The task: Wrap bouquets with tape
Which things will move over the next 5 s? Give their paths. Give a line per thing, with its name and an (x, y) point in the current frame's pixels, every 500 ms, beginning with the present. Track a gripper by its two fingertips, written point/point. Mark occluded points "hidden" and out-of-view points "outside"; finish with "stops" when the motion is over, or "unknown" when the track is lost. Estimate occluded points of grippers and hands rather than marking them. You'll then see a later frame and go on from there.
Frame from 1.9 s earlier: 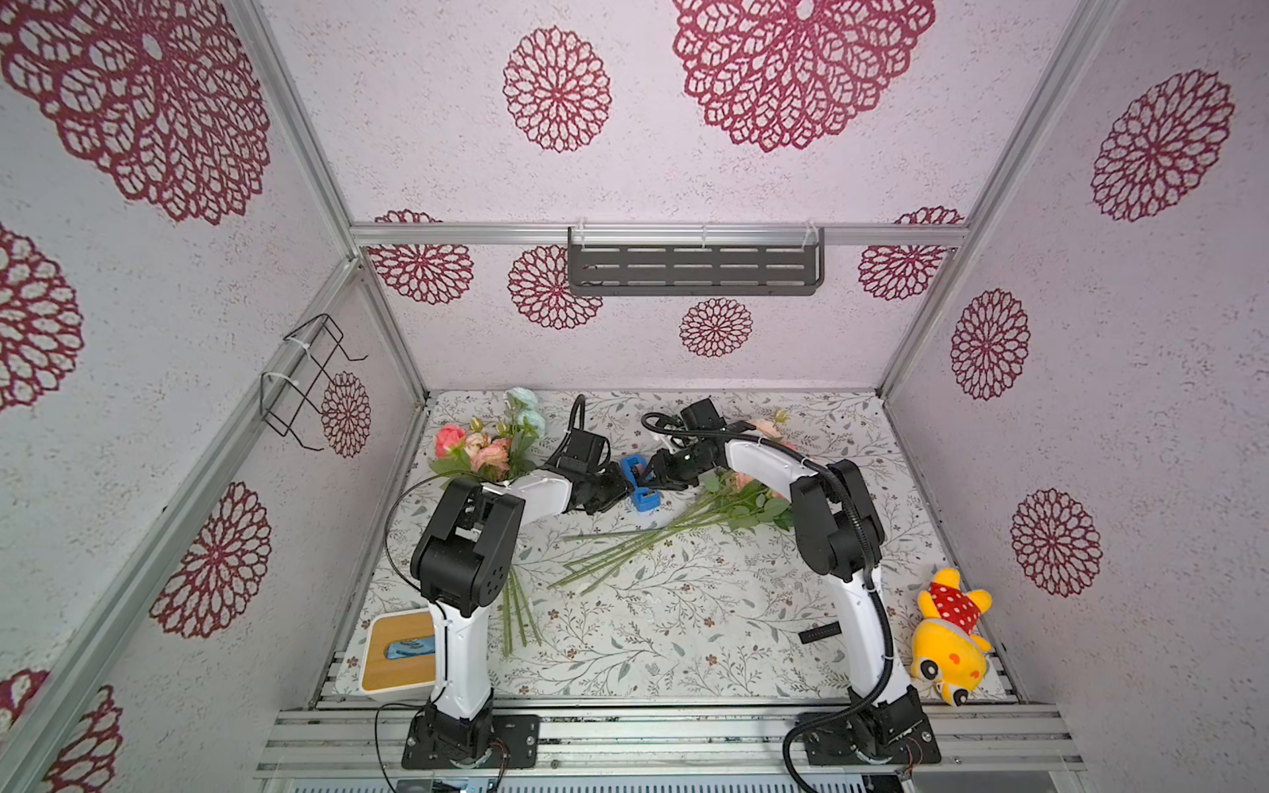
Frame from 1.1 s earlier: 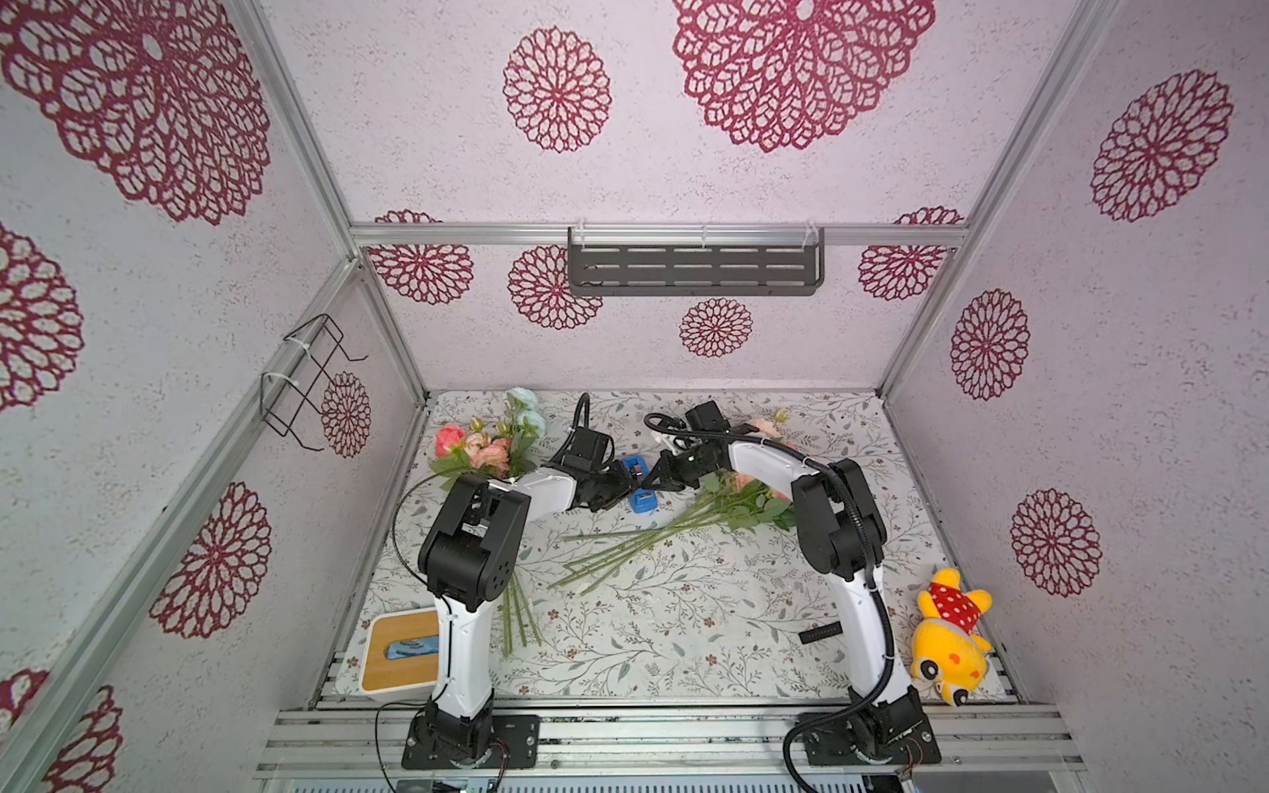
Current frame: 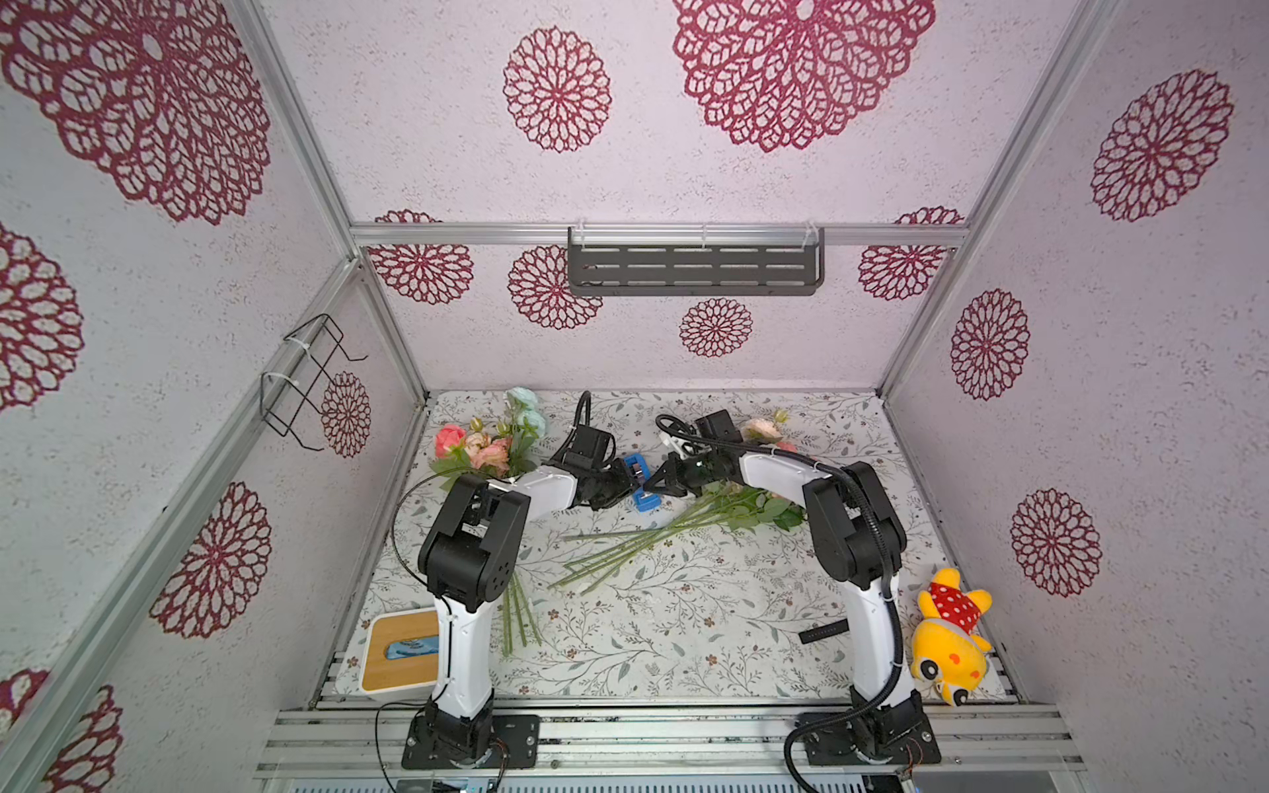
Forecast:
robot's right gripper: (644, 487)/(644, 488) (644, 488)/(645, 488) (651, 485)/(651, 486) (654, 485)/(654, 486) (660, 492)/(661, 492) (666, 502)/(666, 502) (663, 496)/(664, 497) (668, 506)/(668, 507) (675, 525)/(676, 525) (675, 537)/(676, 538) (675, 542)/(676, 542)

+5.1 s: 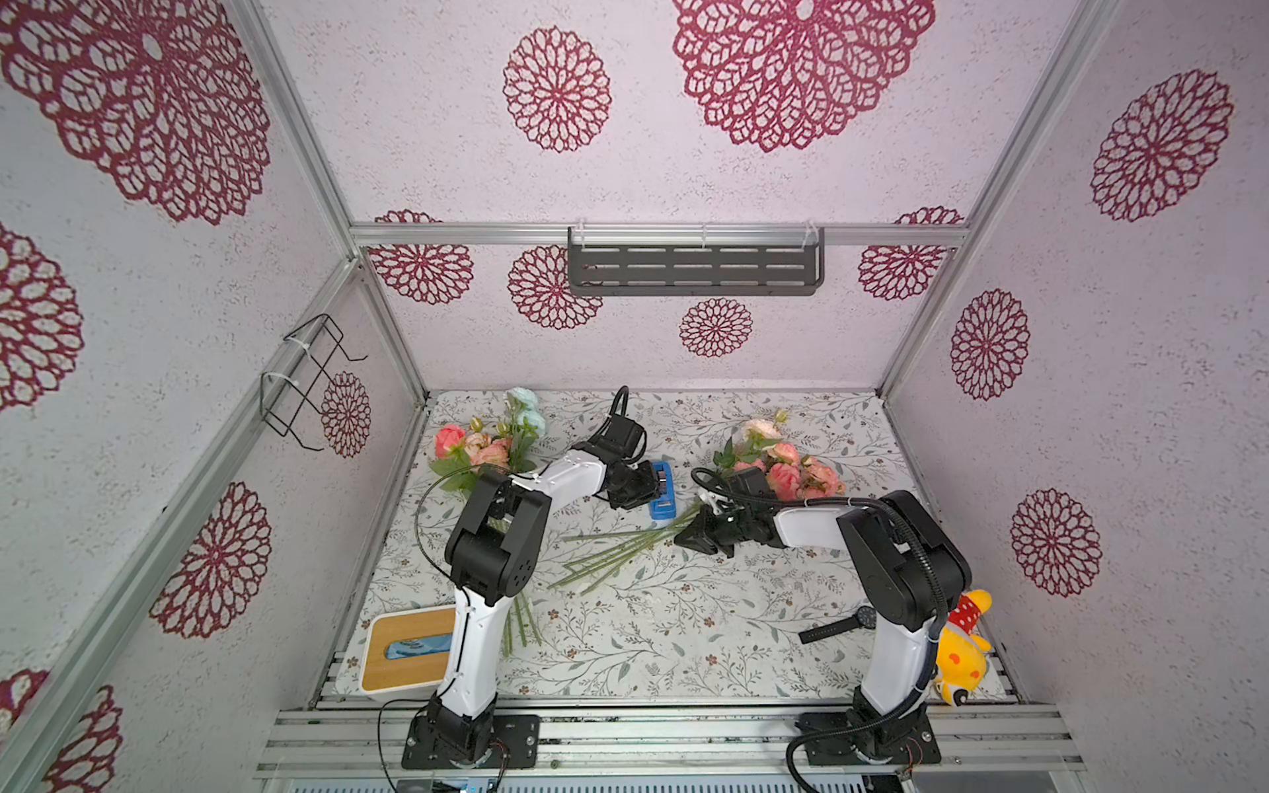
robot's left gripper: (648, 500)/(658, 496) (648, 500)/(658, 496) (646, 499)/(656, 495) (643, 500)/(654, 495) (628, 499)/(641, 493) (632, 485)/(658, 481) (629, 514)/(651, 513) (629, 523)/(649, 522) stops
robot's right gripper: (675, 542)/(675, 543) (675, 542)/(676, 542) (675, 542)/(676, 542) (675, 544)/(678, 545) (676, 548)/(692, 550) (681, 486)/(717, 463) (680, 530)/(688, 494) (676, 535)/(678, 505) (673, 539)/(673, 510) stops

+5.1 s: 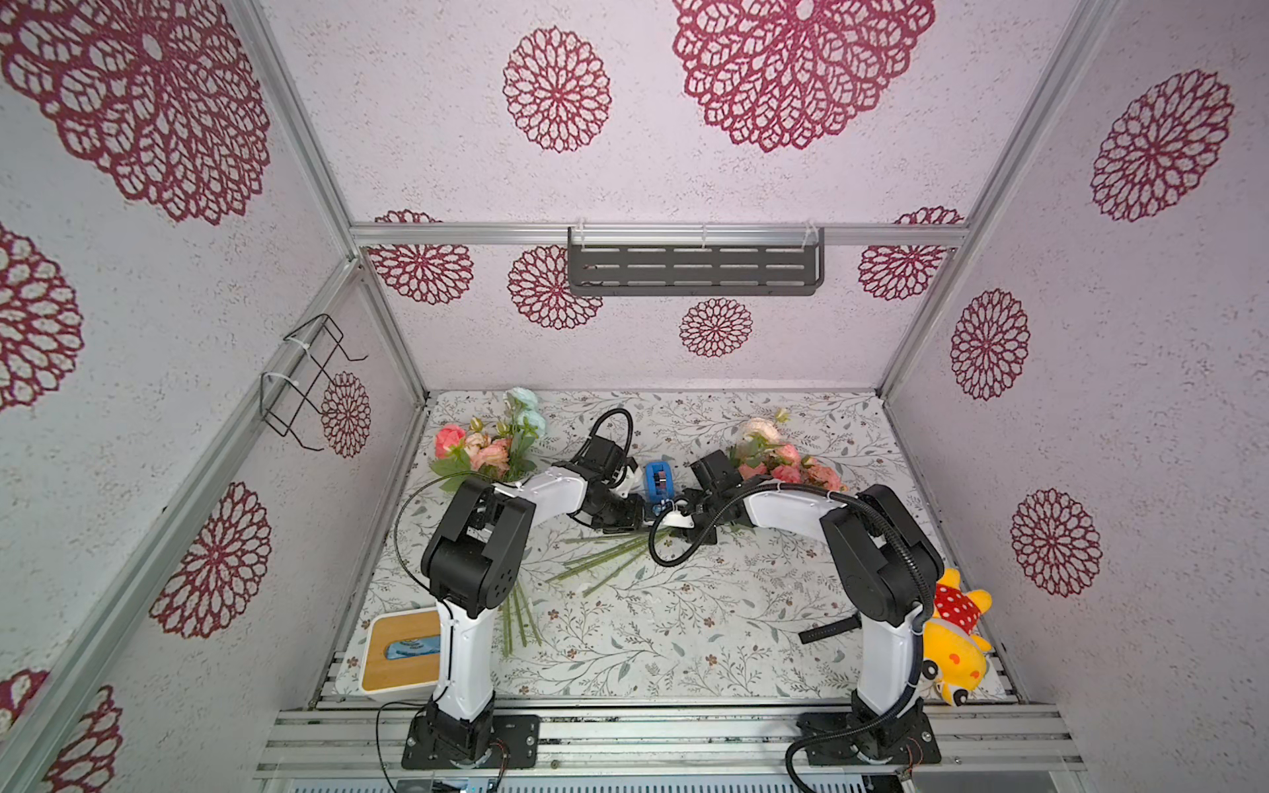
robot's left gripper: (637, 530)/(653, 530) (637, 528)/(653, 527) (625, 514)/(642, 513) (618, 500)/(648, 508) (635, 507)/(664, 530) (639, 514)/(663, 538) (642, 522)/(658, 538) (652, 529)/(659, 536) stops
robot's right gripper: (673, 536)/(672, 522) (673, 530)/(672, 526) (672, 534)/(670, 514) (682, 536)/(682, 512) (690, 513)/(700, 492) (700, 504)/(712, 488) (712, 499)/(725, 488) (716, 498)/(730, 492) (724, 496)/(737, 489) (724, 480)/(740, 464) (706, 544)/(711, 512)

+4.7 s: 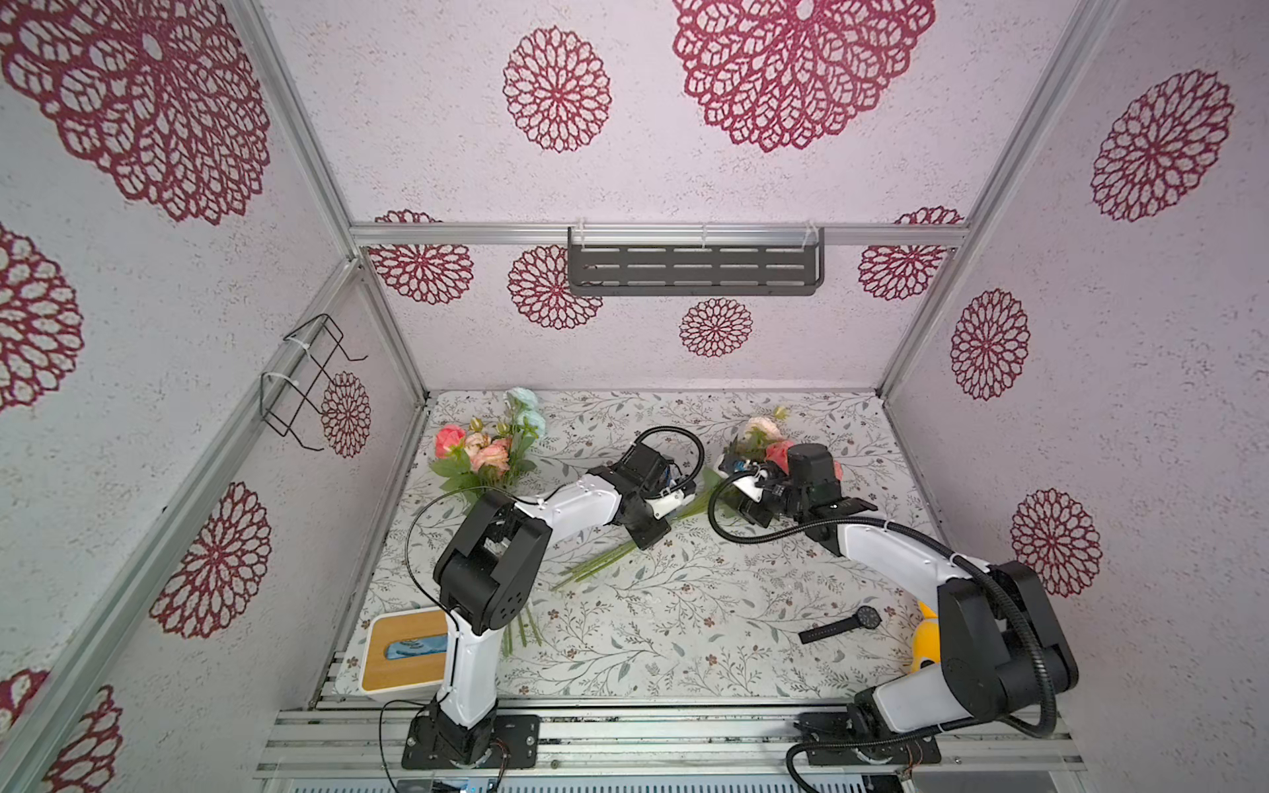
robot's right gripper: (718, 500)/(731, 473) (701, 541)/(705, 509) (694, 521)/(696, 494) (696, 525)/(699, 499) (689, 522)/(692, 495) (684, 515)/(686, 492) (684, 507)/(684, 504) (687, 504)/(687, 500) (687, 506)/(687, 503) (693, 526)/(696, 507) (697, 494)/(723, 482)

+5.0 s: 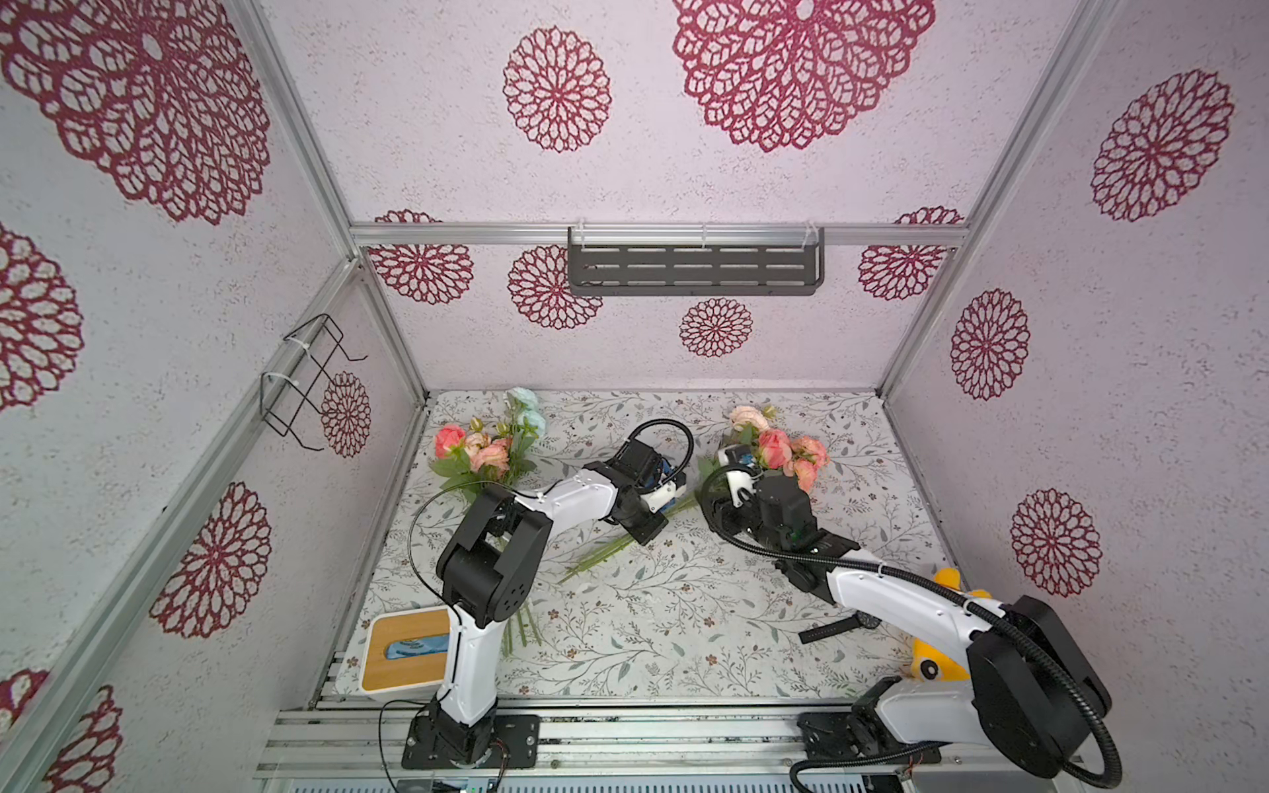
robot's left gripper: (654, 530)/(656, 532) (654, 525)/(655, 527) (656, 522)/(657, 524) (660, 519)/(662, 521) (661, 520)/(663, 521) (661, 518)/(663, 520) (661, 510)/(676, 522) (648, 492)/(653, 493) (653, 516)/(659, 517) (663, 515)/(671, 517) (675, 509)/(683, 511)
robot's right gripper: (697, 494)/(723, 482) (724, 509)/(741, 533) (691, 493)/(701, 524) (679, 483)/(685, 508) (673, 489)/(675, 499) (670, 488)/(672, 495) (674, 499)/(675, 501) (678, 501)/(680, 504) (680, 498)/(682, 500) (690, 494)/(691, 496) (693, 490)/(694, 492)

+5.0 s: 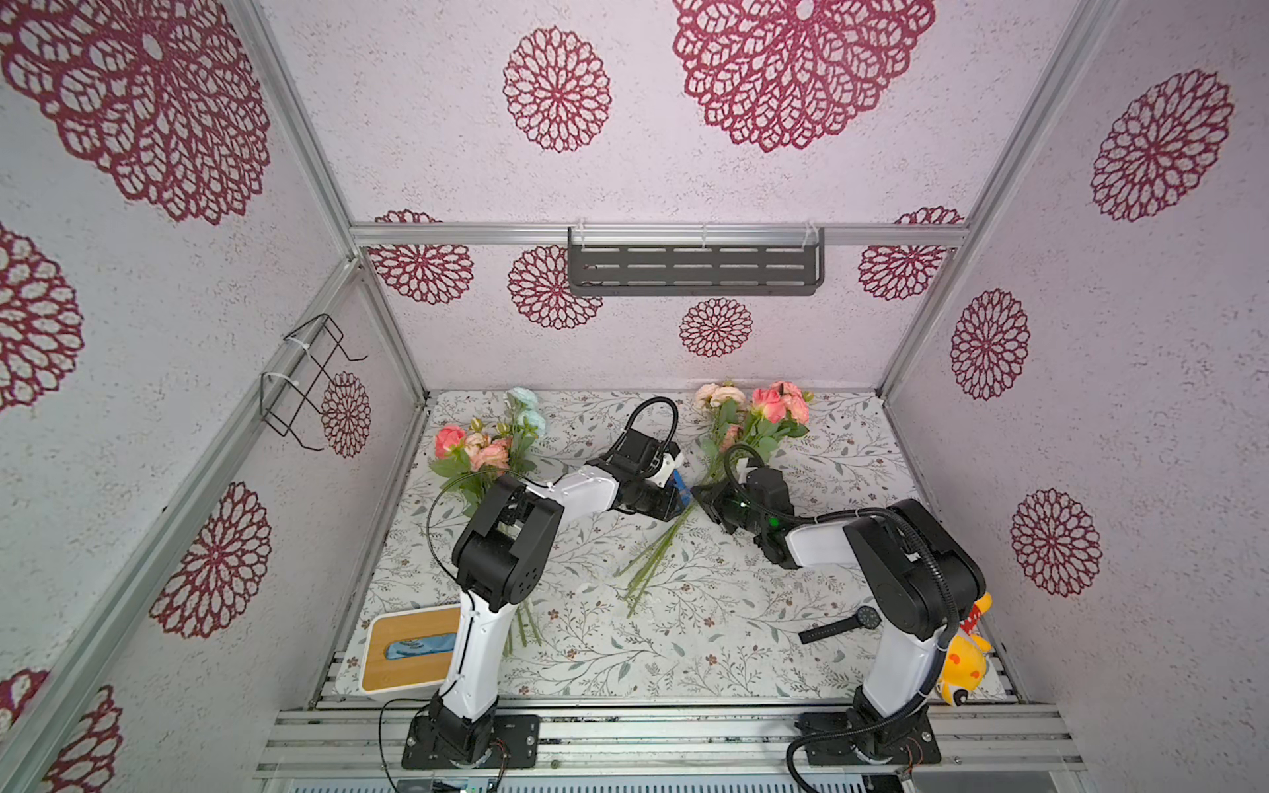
pink and cream flower bouquet: (730, 456) (727, 453) (725, 449) (724, 447) (724, 441) (724, 434) stops
robot's left gripper: (675, 509)/(683, 511) (647, 499)/(661, 500) (656, 486)/(673, 488) (654, 499)/(667, 500) (648, 500)/(661, 500) (645, 492)/(659, 492) (636, 478)/(655, 476) (662, 497)/(681, 497) (662, 497)/(676, 498) (658, 493)/(672, 493) (645, 488)/(663, 484)
robot's right gripper: (693, 490)/(694, 492) (690, 484)/(692, 486) (687, 476)/(688, 478) (689, 482)/(690, 484) (687, 473)/(688, 475) (688, 468)/(689, 470) (687, 465)/(688, 467) (687, 465)/(688, 467) (686, 461)/(687, 463) (691, 464)/(692, 466) (694, 468)/(694, 470)

